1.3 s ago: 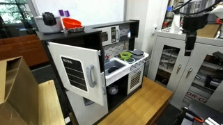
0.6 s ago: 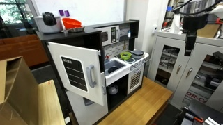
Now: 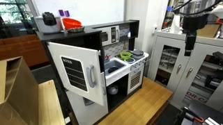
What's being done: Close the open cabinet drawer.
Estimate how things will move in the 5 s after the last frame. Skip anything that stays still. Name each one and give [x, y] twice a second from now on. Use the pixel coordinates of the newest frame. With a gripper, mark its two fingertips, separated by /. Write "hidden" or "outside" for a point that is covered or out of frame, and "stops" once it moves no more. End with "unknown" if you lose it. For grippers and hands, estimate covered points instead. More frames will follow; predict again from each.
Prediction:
white toy fridge door with notes chalkboard: [78, 71] [78, 71] [78, 71] [78, 71] [78, 71] [78, 71] [80, 68] [81, 63] [81, 60] stops
gripper: [188, 47]/[187, 55] [183, 45]/[183, 54] [159, 30]/[160, 41] [126, 30]/[122, 37] [105, 39]/[101, 43] [95, 46]/[92, 53] [97, 45]/[92, 55] [105, 33]/[98, 46] [119, 29]/[111, 42] [120, 38]/[111, 48] [119, 41]/[110, 51]

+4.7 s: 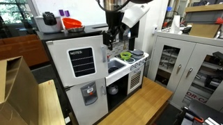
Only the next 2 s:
gripper: [120, 39]/[111, 49] [119, 41]/[110, 50] [116, 46]/[104, 55] [112, 49]/[97, 55] [106, 46]/[92, 50]

